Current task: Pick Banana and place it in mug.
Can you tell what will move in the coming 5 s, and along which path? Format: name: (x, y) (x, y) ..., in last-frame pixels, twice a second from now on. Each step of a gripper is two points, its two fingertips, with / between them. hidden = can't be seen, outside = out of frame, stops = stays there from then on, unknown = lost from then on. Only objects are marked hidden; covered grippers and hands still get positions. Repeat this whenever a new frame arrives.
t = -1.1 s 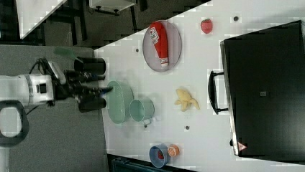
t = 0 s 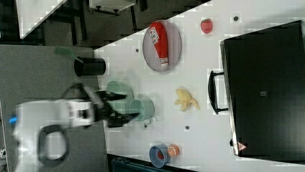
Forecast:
yellow peeled toy banana: (186, 99) (186, 99) (186, 99) (187, 99) (183, 103) (179, 106) (157, 108) (127, 110) (114, 114) (112, 116) (122, 114)
black robot gripper: (127, 96)/(139, 114) (147, 97)/(157, 111) (167, 97)/(175, 107) (187, 97)/(193, 104) (183, 100)/(189, 106) (178, 103)/(183, 108) (155, 106)/(161, 111) (126, 109)/(133, 115) (112, 112)/(118, 119) (110, 114)/(115, 120) (120, 112)/(125, 118)

